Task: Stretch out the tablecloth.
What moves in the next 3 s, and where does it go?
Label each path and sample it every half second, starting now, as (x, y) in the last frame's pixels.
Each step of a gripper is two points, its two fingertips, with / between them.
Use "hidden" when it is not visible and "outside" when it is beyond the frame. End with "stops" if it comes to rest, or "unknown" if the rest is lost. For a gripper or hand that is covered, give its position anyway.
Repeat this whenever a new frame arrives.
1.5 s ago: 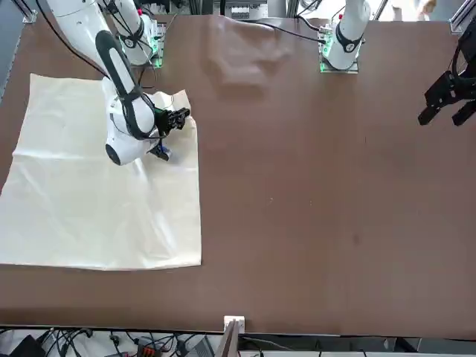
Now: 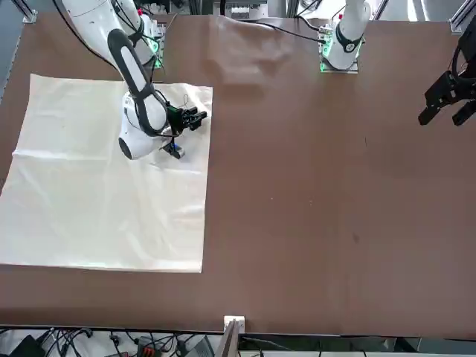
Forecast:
left gripper: (207, 115)/(205, 112) (203, 129)/(201, 126) (176, 162)/(176, 159) (128, 185)/(129, 181) (80, 183)/(81, 179) (44, 176)/(46, 171) (45, 158)/(47, 153)

